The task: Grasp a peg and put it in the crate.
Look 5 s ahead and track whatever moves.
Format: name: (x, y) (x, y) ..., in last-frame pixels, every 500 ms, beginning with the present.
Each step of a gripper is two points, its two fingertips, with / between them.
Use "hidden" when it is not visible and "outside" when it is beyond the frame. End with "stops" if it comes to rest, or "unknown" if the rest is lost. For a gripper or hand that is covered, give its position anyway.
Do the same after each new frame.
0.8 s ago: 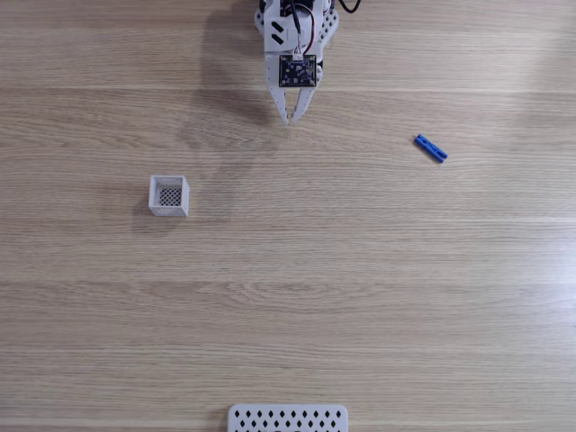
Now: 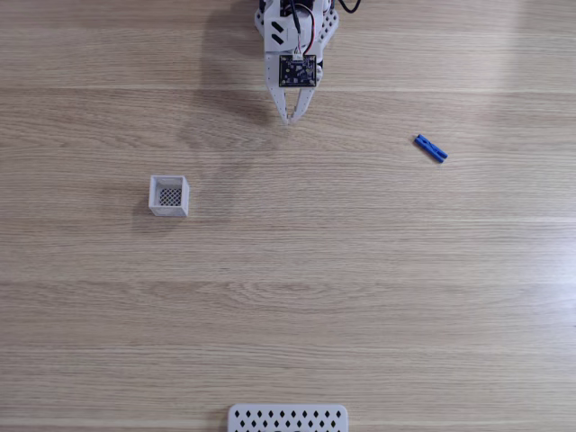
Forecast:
blue clothes peg: (431, 149) (431, 149) (431, 149) (431, 149) (431, 149) (431, 149) (431, 149) (431, 149) (431, 149) (428, 152) (420, 173)
gripper: (289, 121)/(289, 121) (289, 121)/(289, 121) (289, 121)/(289, 121) (289, 119)/(289, 119) (298, 121)/(298, 121) (360, 120)/(360, 120) (414, 115)/(414, 115) (431, 135)/(443, 124) (422, 153)/(439, 140) (420, 159)/(437, 146) (416, 162)/(421, 159)

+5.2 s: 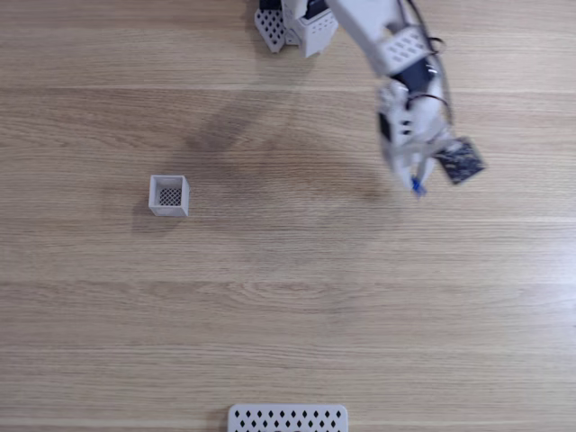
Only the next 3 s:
blue clothes peg: (417, 185) (256, 220) (154, 200) (152, 197) (150, 194) (170, 192) (174, 194)
gripper: (410, 190)/(414, 188) (245, 222)/(251, 223) (153, 204)/(158, 206) (151, 201)/(155, 204) (147, 194)/(152, 197) (146, 194)/(161, 205) (164, 189)/(165, 189)

